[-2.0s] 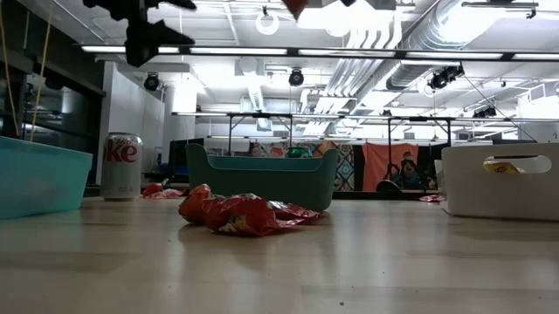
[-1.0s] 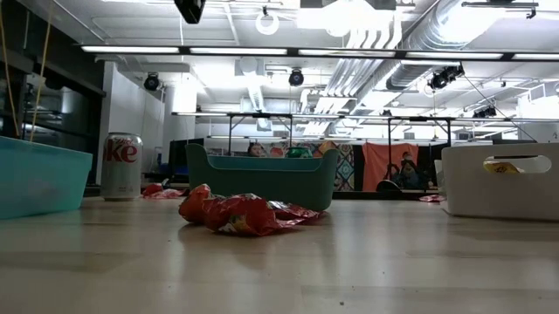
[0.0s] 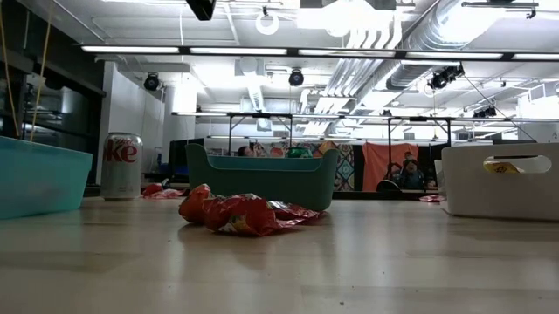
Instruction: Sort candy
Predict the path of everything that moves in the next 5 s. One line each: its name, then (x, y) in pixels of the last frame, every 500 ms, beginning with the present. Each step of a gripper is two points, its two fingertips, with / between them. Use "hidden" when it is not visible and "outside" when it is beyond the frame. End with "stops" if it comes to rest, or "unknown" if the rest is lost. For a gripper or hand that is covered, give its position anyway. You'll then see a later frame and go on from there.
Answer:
orange candy wrapper: hidden (175, 0) (52, 92) hidden hidden hidden hidden hidden hidden hidden hidden
robot's left gripper: outside outside outside outside (129, 6)/outside (178, 35)/(179, 14) (190, 59)/(197, 41) (198, 70)/(208, 55) (206, 97)/(214, 83) (204, 100)/(213, 86) (203, 101)/(212, 87)
robot's right gripper: outside outside outside/(325, 13) outside/(326, 13) outside/(350, 4) (378, 80)/(401, 86) (419, 128)/(441, 127) (442, 163)/(463, 166) (454, 171)/(469, 177) (457, 184)/(469, 188) (464, 187)/(465, 187)

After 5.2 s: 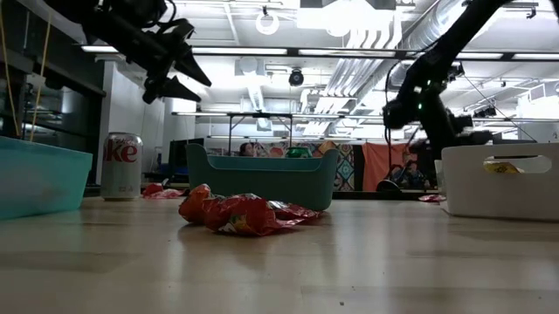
orange candy cup package: hidden hidden hidden hidden hidden hidden hidden (437, 195) (421, 195) (411, 195) (411, 195)
flat red wrapper: (438, 199) (438, 199) (438, 199) (438, 199) (438, 199) (438, 199) (438, 199) (427, 197) (401, 197) (389, 198) (389, 198)
robot's right gripper: (462, 173)/(463, 173) (452, 173)/(453, 173) (449, 178)/(461, 182) (450, 178)/(461, 183) (442, 172)/(449, 174) (449, 176)/(449, 176) (464, 183)/(464, 183) (460, 194)/(460, 194) (407, 192)/(407, 192) (395, 156)/(398, 156) (400, 191)/(407, 187)

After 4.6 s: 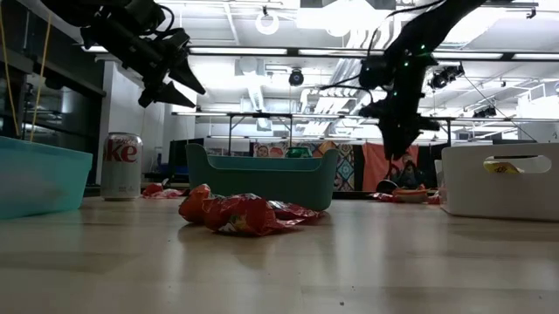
orange candy cup package: (411, 195) (411, 195) (414, 195) (411, 195) (408, 195) (406, 195) (406, 195) (403, 174) (309, 63) (265, 10) (258, 2)
robot's left gripper: (195, 106)/(204, 94) (199, 101)/(209, 86) (214, 81)/(221, 62) (218, 76)/(226, 56) (206, 24)/(206, 0) (200, 29)/(201, 5) (200, 32)/(203, 9) (201, 29)/(203, 5) (197, 40)/(198, 15) outside outside
robot's right gripper: (390, 159)/(397, 159) (405, 192)/(411, 186) (406, 189)/(407, 187) (410, 190)/(410, 190) (379, 146)/(379, 146) (389, 176)/(396, 173) (397, 198)/(403, 192) (395, 170)/(396, 169) (311, 58)/(311, 58) outside outside

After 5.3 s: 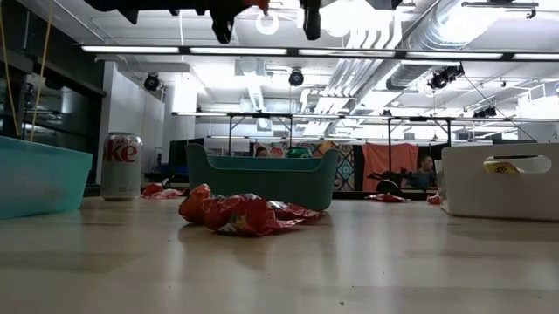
orange candy cup package: (257, 2) (148, 5) (39, 9) hidden hidden hidden hidden hidden hidden hidden hidden
crumpled orange-red wrapper: (210, 205) (210, 205) (210, 205) (210, 205) (210, 205) (210, 205) (210, 205) (210, 206) (208, 191) (204, 167) hidden
robot's left gripper: outside (230, 9)/(230, 8) (26, 4)/(26, 3) outside (79, 73)/(71, 47) (170, 77)/(168, 57) (200, 121)/(192, 97) (202, 156)/(215, 143) (189, 222)/(211, 219) (181, 101)/(181, 100) outside
robot's right gripper: outside outside outside/(301, 19) outside/(305, 32) outside/(307, 34) outside/(316, 22) outside/(323, 20) (362, 22)/(367, 65) (361, 30)/(364, 68) (357, 28)/(359, 65) outside/(337, 36)

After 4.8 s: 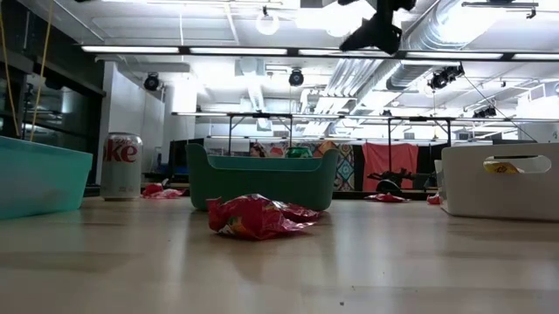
dark red candy bag: (290, 212) (290, 212) (290, 212) (290, 212) (290, 212) (290, 212) (290, 212) (290, 211) (321, 153) (349, 38) (379, 66)
robot's left gripper: outside (6, 38)/(6, 37) outside outside outside outside outside outside outside outside outside
robot's right gripper: (343, 8)/(344, 50) outside/(338, 36) outside/(336, 39) outside/(334, 30) outside outside/(346, 4) (286, 55)/(321, 113) (258, 173)/(308, 179) (292, 217)/(309, 214) (352, 30)/(353, 30) (387, 71)/(387, 71)

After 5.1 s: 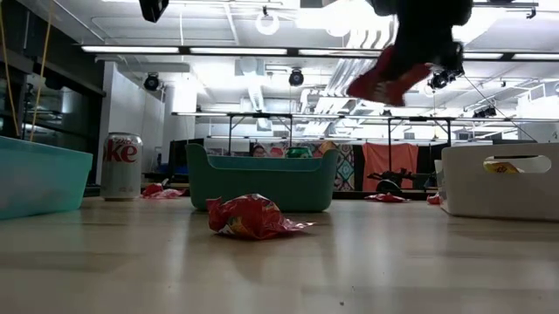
dark red candy bag: (387, 79) (303, 57) hidden hidden hidden hidden hidden hidden hidden hidden hidden
small orange candy: (437, 199) (437, 199) (437, 199) (437, 199) (437, 199) (437, 199) (437, 198) (437, 198) (351, 97) (320, 1) hidden
robot's left gripper: outside outside outside outside outside (225, 34)/(232, 16) (229, 47)/(235, 28) (212, 25)/(216, 6) (199, 18)/(199, 1) (246, 4)/outside outside
robot's right gripper: (389, 82)/(389, 82) (304, 57)/(304, 57) (295, 72)/(300, 83) (294, 55)/(309, 75) (405, 135)/(431, 132) (432, 177)/(462, 175) (439, 189)/(462, 193) (444, 191)/(446, 191) (349, 97)/(350, 97) outside outside

